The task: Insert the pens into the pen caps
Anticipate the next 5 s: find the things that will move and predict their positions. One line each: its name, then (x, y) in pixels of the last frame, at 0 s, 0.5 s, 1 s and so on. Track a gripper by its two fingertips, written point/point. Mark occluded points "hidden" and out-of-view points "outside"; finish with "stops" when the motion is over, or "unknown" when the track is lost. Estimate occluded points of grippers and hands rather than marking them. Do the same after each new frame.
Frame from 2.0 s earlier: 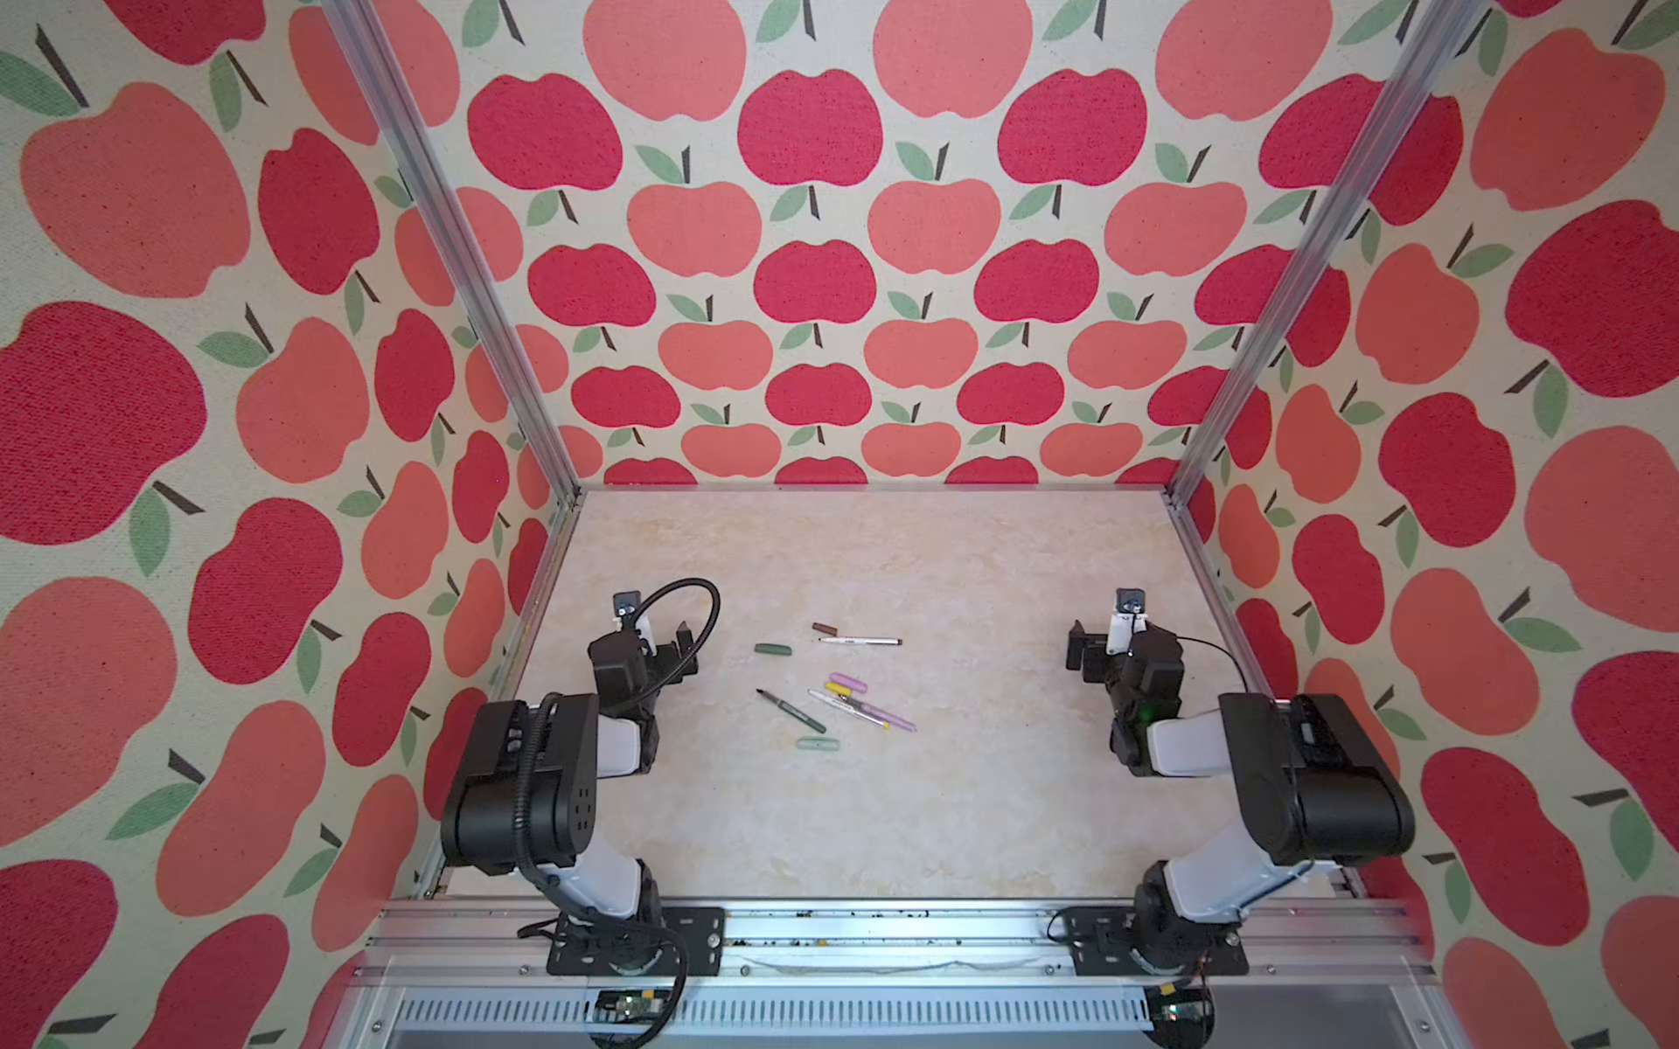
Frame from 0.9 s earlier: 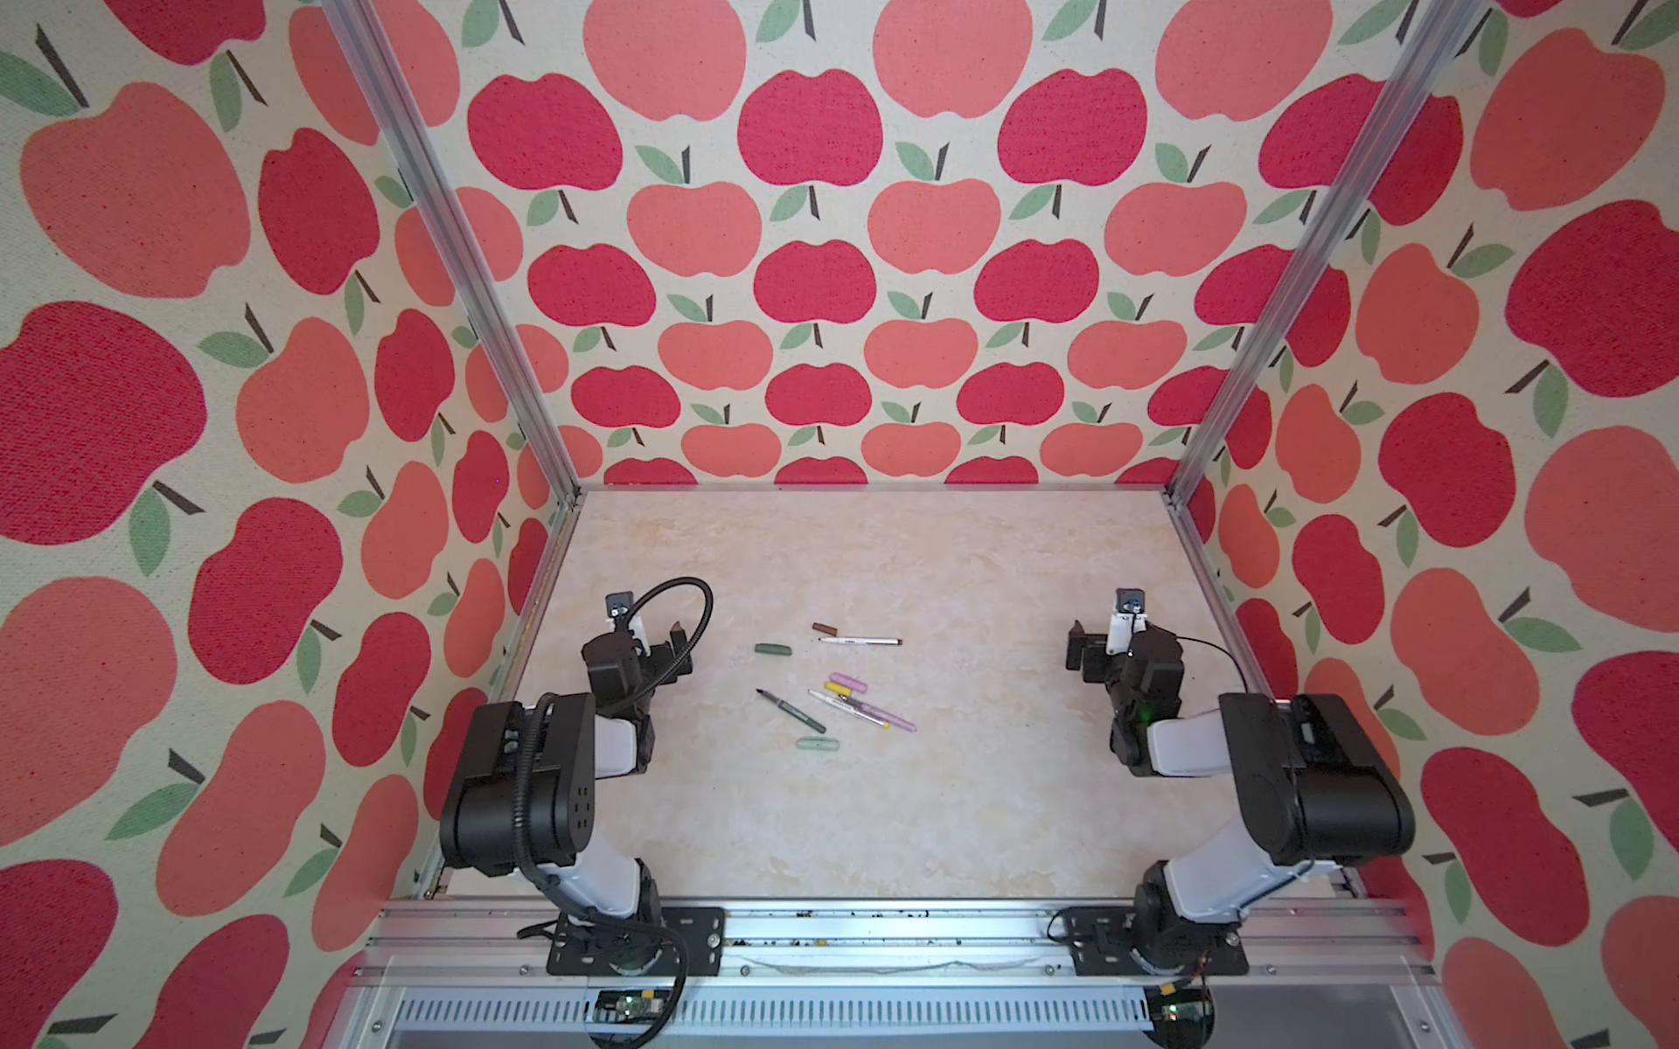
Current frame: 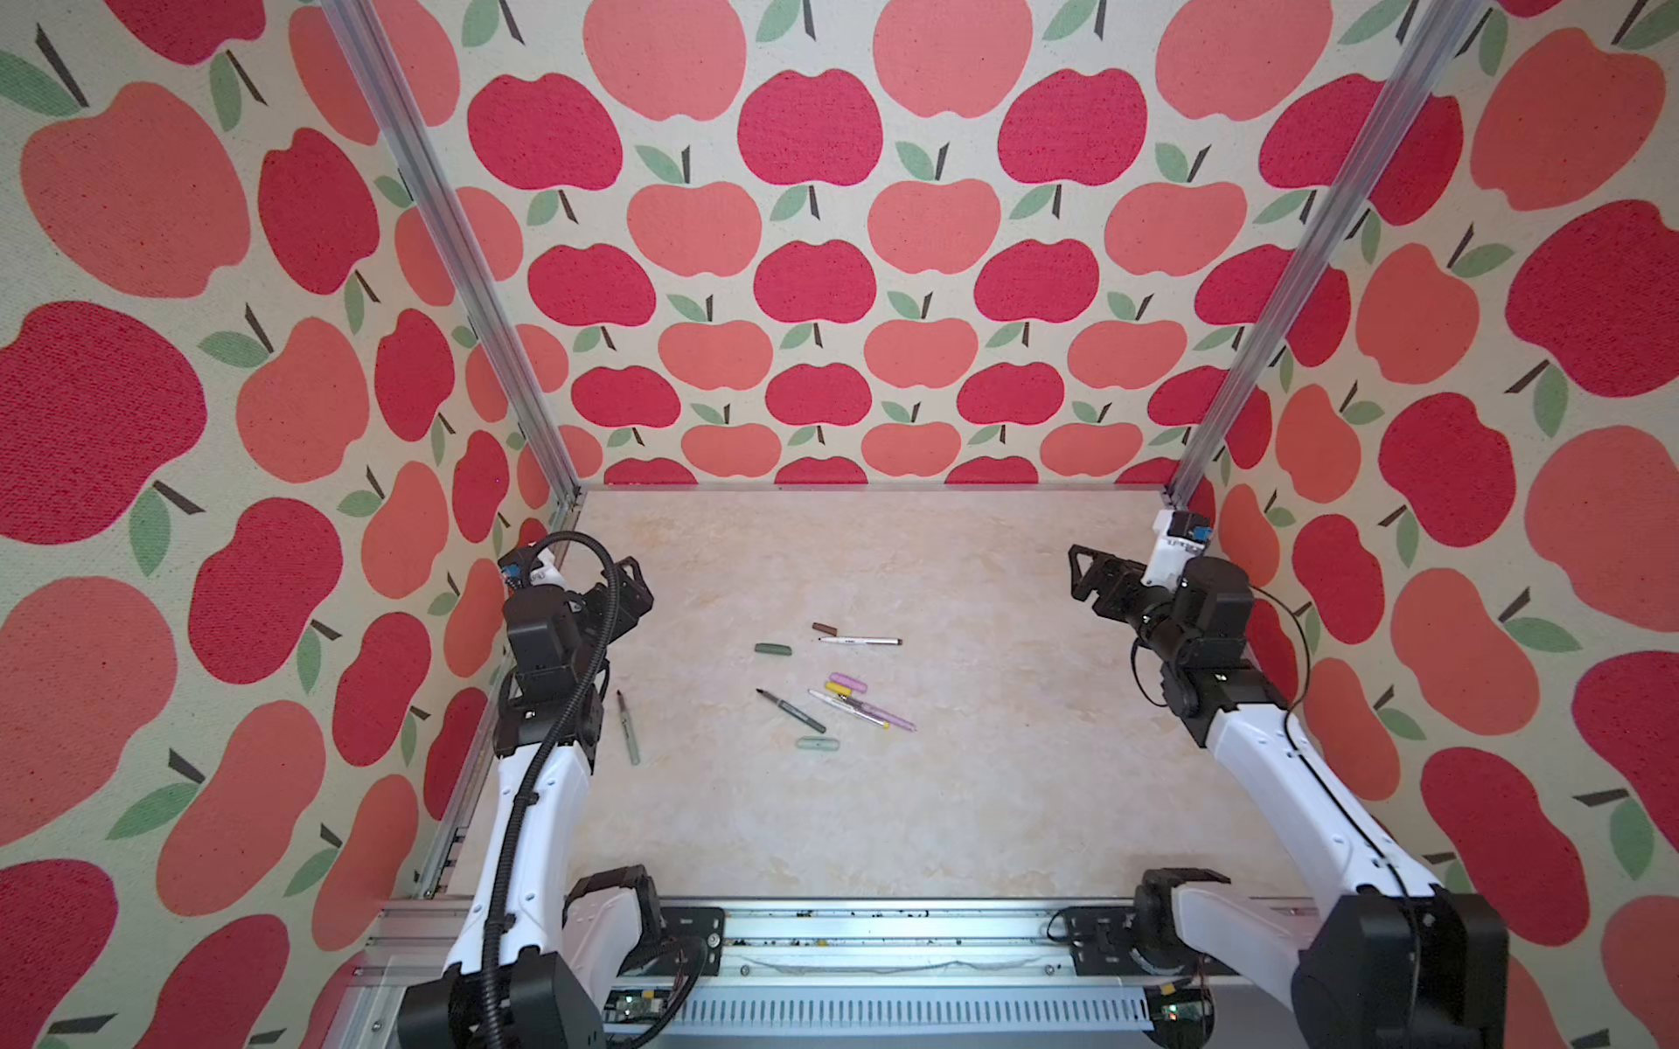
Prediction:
light green pen: (627, 726) (627, 726) (627, 726) (628, 725) (629, 723) (630, 721) (661, 687) (709, 653) (784, 619) (824, 608) (834, 607)
left gripper: (632, 561)/(651, 603) (669, 669)/(638, 703) (666, 705)/(609, 768) (659, 708)/(612, 755) (652, 711)/(616, 742) (645, 713)/(619, 729) (670, 677)/(655, 691) (714, 643)/(708, 655) (789, 611)/(787, 620) (831, 600)/(831, 608) (840, 601)/(840, 608)
right gripper: (1073, 548)/(1073, 593) (952, 595)/(965, 624) (934, 608)/(955, 640) (938, 619)/(959, 650) (943, 629)/(964, 659) (947, 640)/(968, 669) (945, 625)/(966, 656) (926, 606)/(947, 636) (881, 582)/(902, 605) (846, 570)/(865, 591) (826, 573)/(843, 590)

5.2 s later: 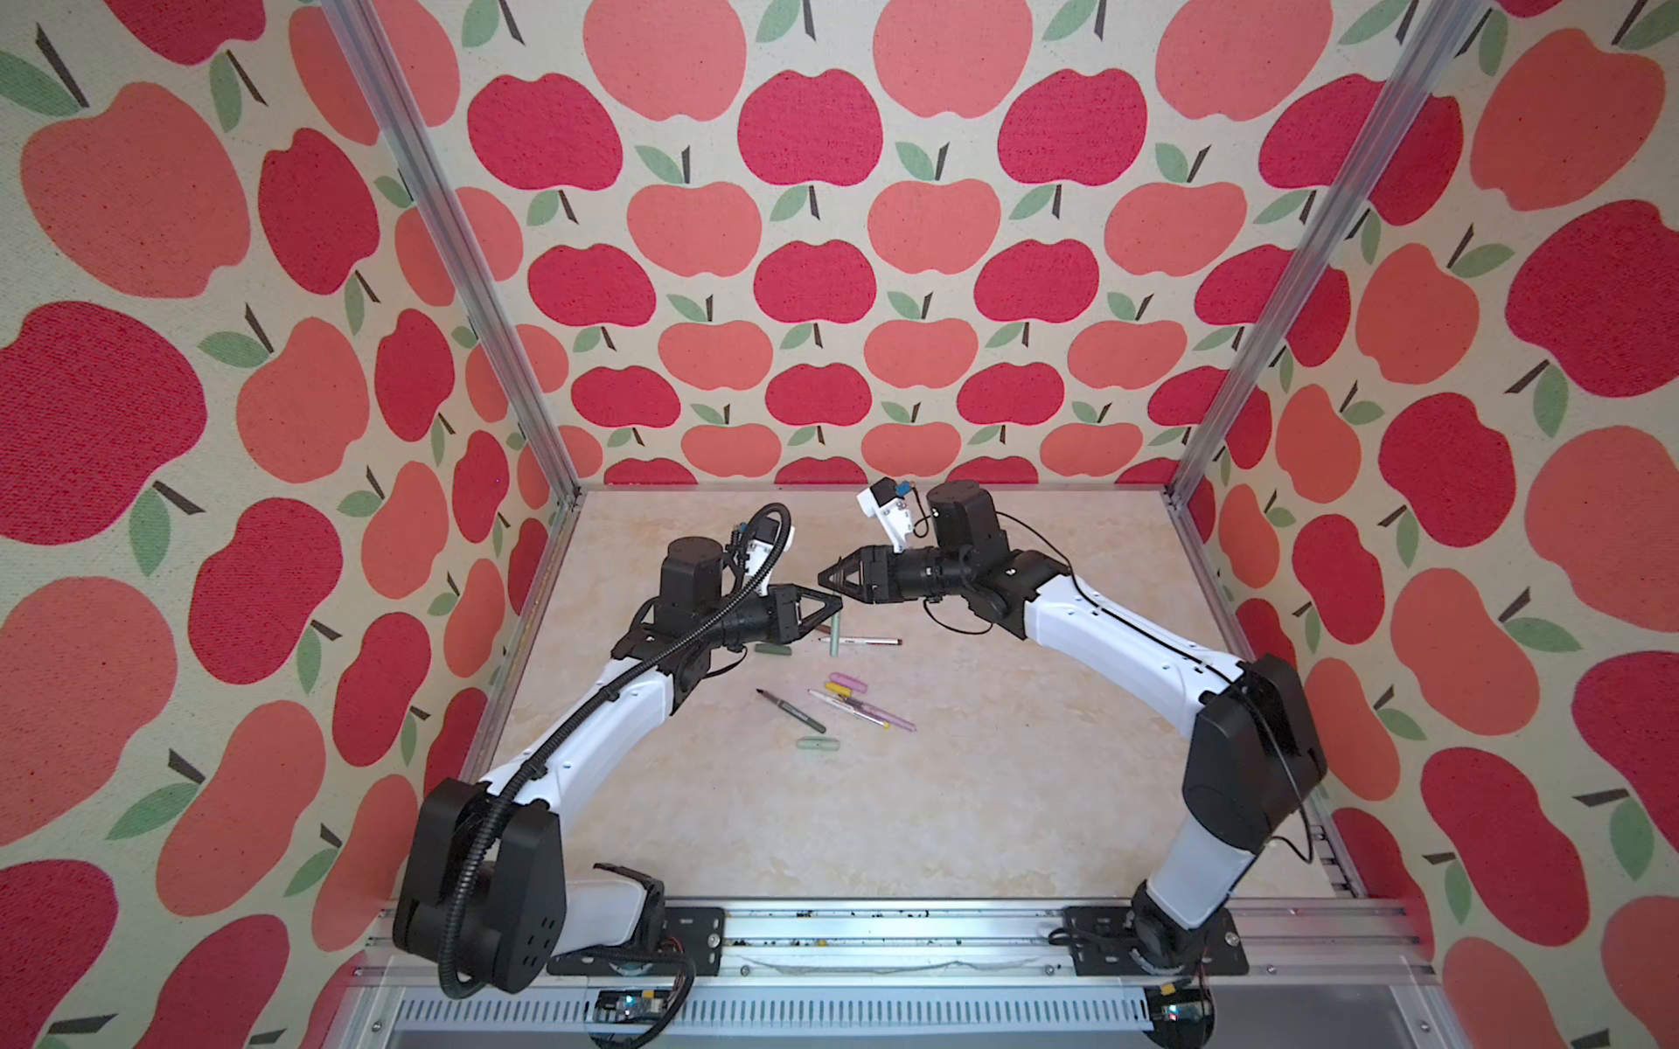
light green pen: (837, 606) (837, 603) (834, 595) (836, 597) (837, 598) (833, 598) (791, 621) (739, 649) (712, 664) stops
left gripper: (842, 601)/(842, 608) (842, 598)/(842, 606) (850, 603)/(850, 614) (846, 612)/(846, 623) (847, 614)/(847, 624) (843, 614)/(843, 624) (803, 637)/(803, 647) (754, 665)/(754, 676) (729, 680)/(729, 690) stops
right gripper: (819, 574)/(834, 590) (821, 577)/(829, 585) (819, 569)/(824, 577) (821, 569)/(826, 577) (821, 571)/(826, 579) (817, 572)/(822, 580) (811, 645)/(826, 651) (805, 737)/(832, 740) (799, 769)/(830, 773) (792, 761)/(824, 768) (795, 753)/(824, 761)

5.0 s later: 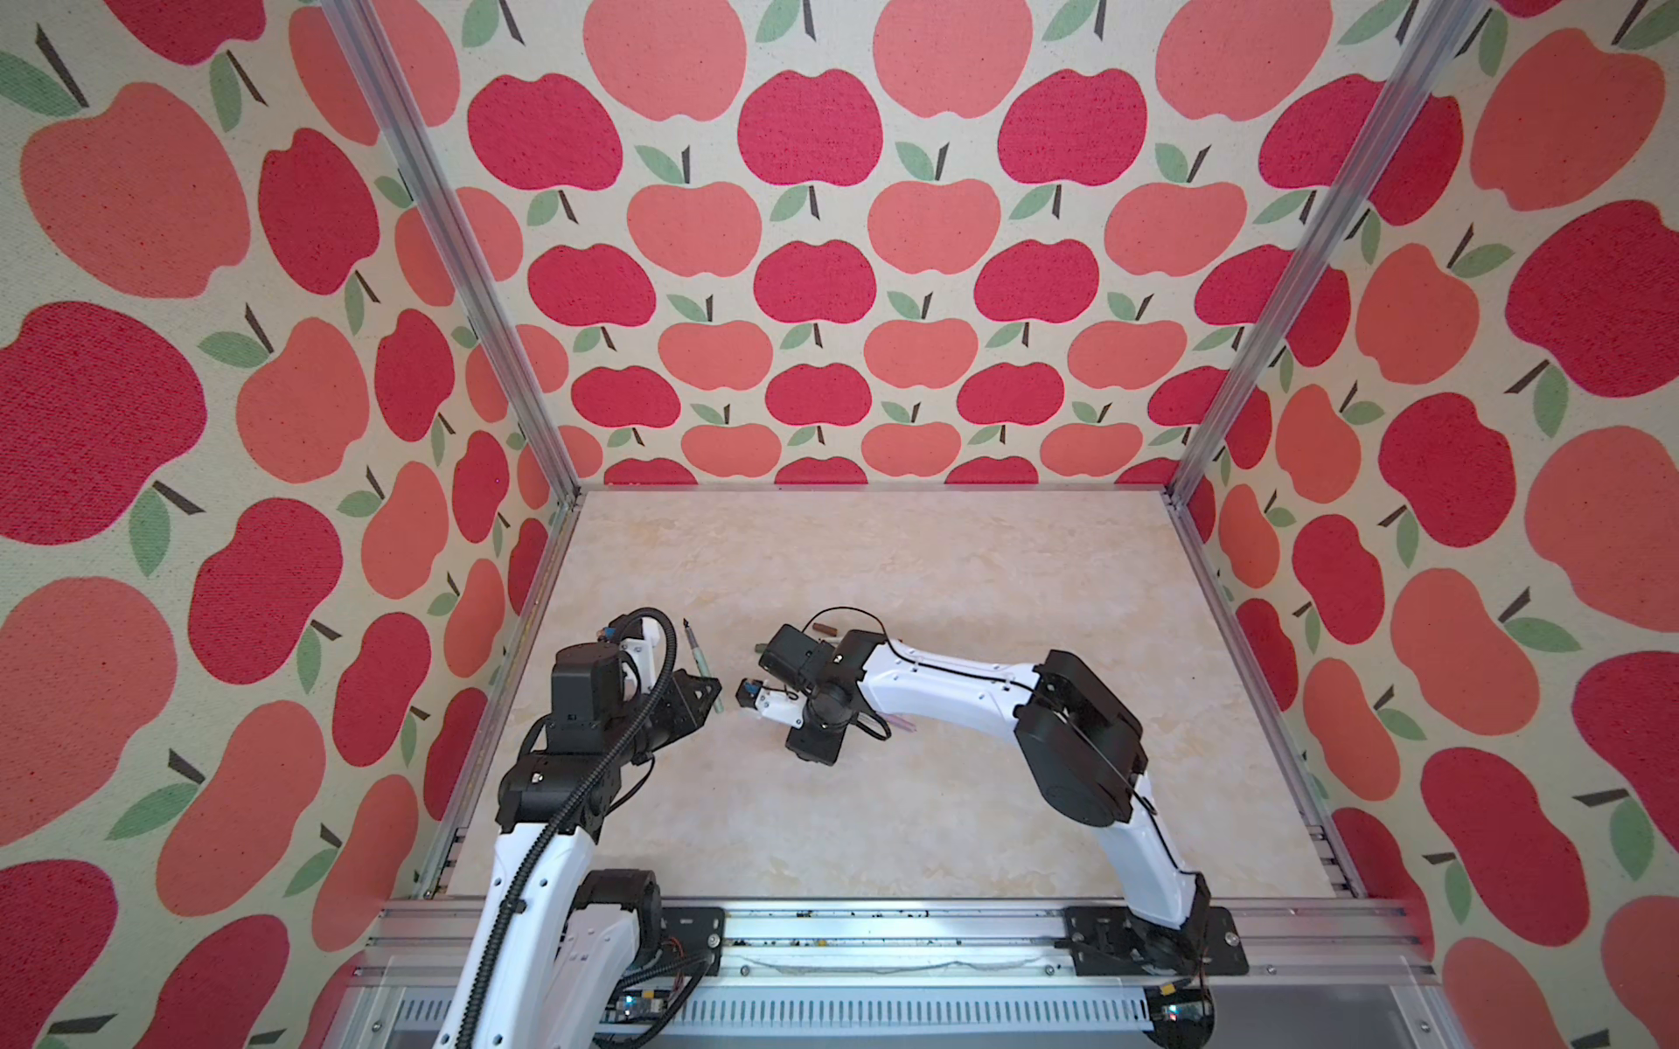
light green pen: (700, 663) (700, 663) (702, 660) (725, 660) (762, 662) (794, 664) (818, 665) (837, 666) stops
left gripper: (719, 679)/(719, 690) (719, 679)/(719, 690) (721, 674)/(721, 684) (741, 674)/(741, 684) (775, 677)/(775, 688) (804, 679)/(804, 690) (827, 679)/(827, 690) (845, 679)/(845, 689) stops
right gripper: (795, 753)/(824, 761) (800, 750)/(824, 758) (816, 739)/(835, 747) (849, 714)/(863, 723) (892, 681)/(903, 691) (922, 665)/(930, 675) (930, 674)/(939, 683) (935, 682)/(945, 690) (926, 683)/(937, 691) (918, 684)/(929, 692) (912, 684)/(922, 692)

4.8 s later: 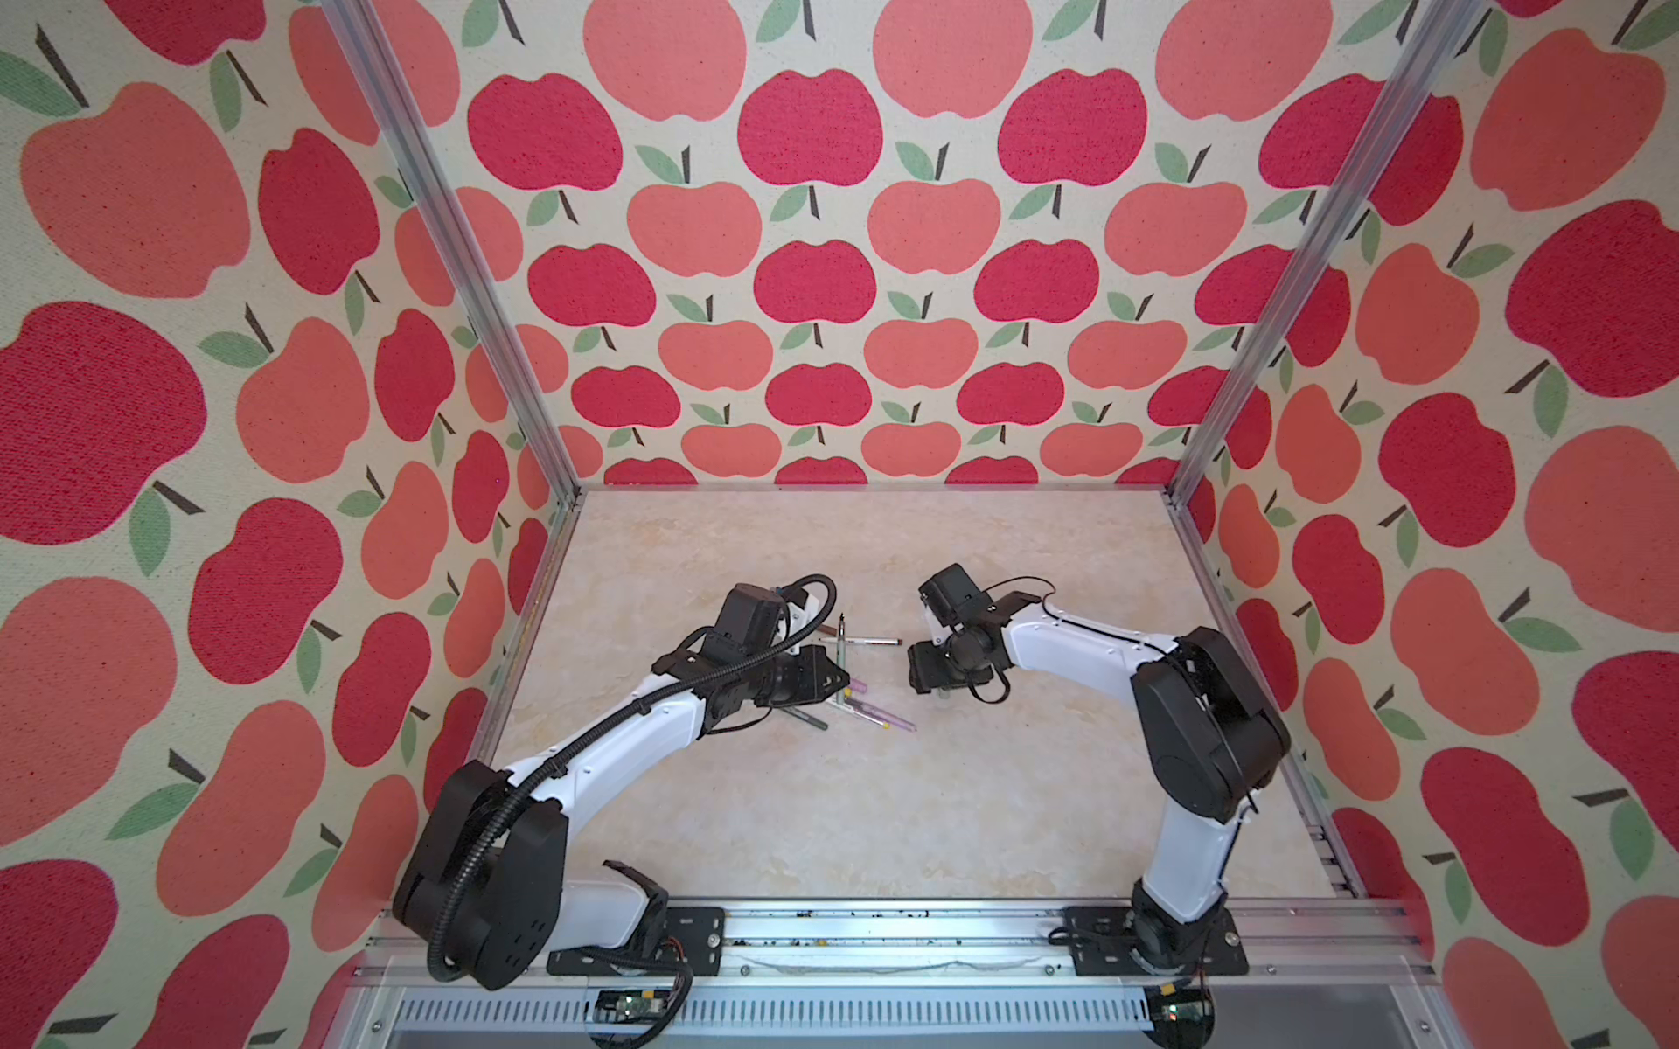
light green pen: (842, 661) (842, 661) (842, 661) (842, 661) (843, 660) (852, 657) (885, 666) (911, 664) stops
light green pen cap: (921, 684) (918, 684) (920, 684) (922, 684) (925, 683) (933, 666) (941, 609) (936, 579) (928, 577) stops
left gripper: (850, 674)/(850, 684) (850, 674)/(850, 684) (849, 674)/(849, 684) (848, 674)/(848, 684) (849, 673)/(849, 683) (859, 670)/(859, 681) (891, 679)/(891, 689) (918, 677)/(918, 687) stops
right gripper: (913, 684)/(923, 692) (910, 684)/(921, 692) (913, 684)/(924, 692) (916, 684)/(926, 692) (920, 683)/(930, 690) (928, 666)/(938, 674) (938, 610)/(943, 620) (930, 585)/(936, 592) (922, 583)/(928, 590) stops

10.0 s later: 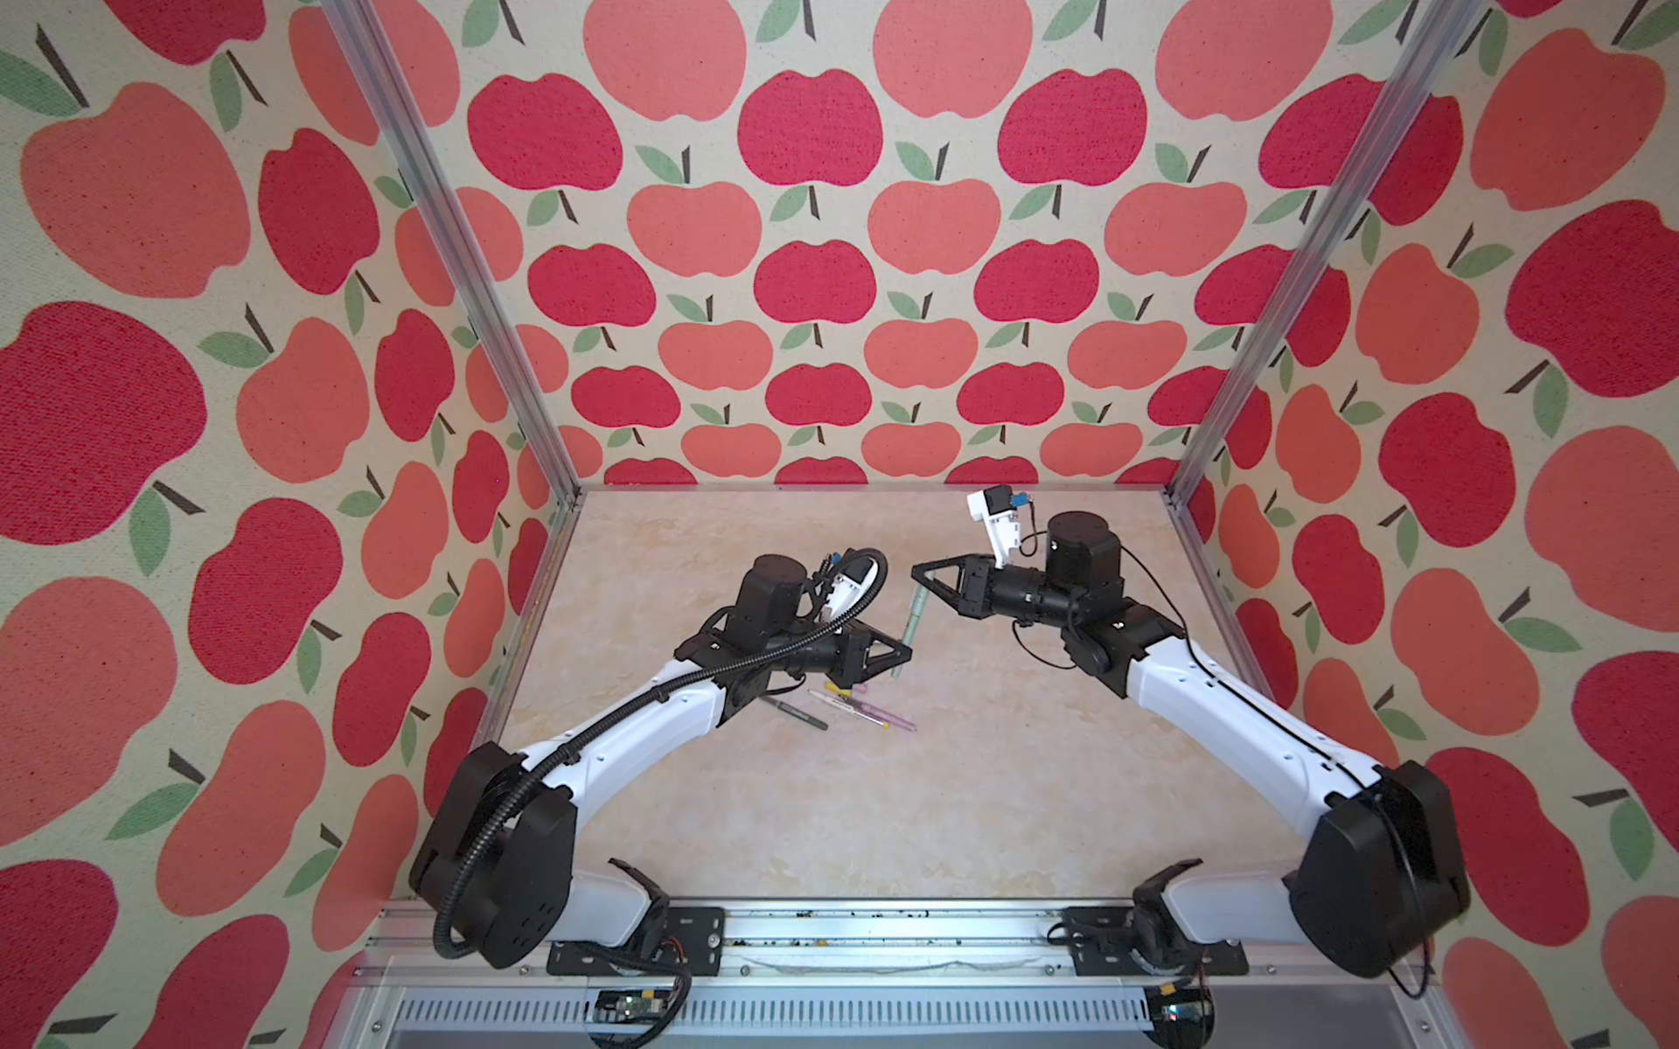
light green pen: (908, 629) (910, 627) (914, 606) (919, 598) (919, 596) (920, 595) (930, 602) (956, 621) (960, 652) (961, 676) (973, 682)
light green pen cap: (921, 587) (923, 585) (920, 564) (921, 556) (922, 554) (922, 553) (933, 560) (960, 581) (962, 615) (958, 641) (971, 648)
left gripper: (913, 648)/(910, 658) (916, 640)/(916, 650) (917, 625)/(917, 635) (923, 620)/(923, 629) (925, 618)/(925, 628) (925, 616)/(925, 627) (912, 614)/(920, 629) (870, 609)/(901, 636) (833, 612)/(879, 640) stops
right gripper: (910, 569)/(918, 577) (913, 569)/(918, 577) (909, 582)/(914, 590) (906, 591)/(911, 598) (907, 594)/(912, 602) (909, 594)/(914, 602) (922, 599)/(927, 606) (950, 616)/(955, 624) (955, 647)/(962, 657) (955, 670)/(963, 678) (968, 674)/(976, 684)

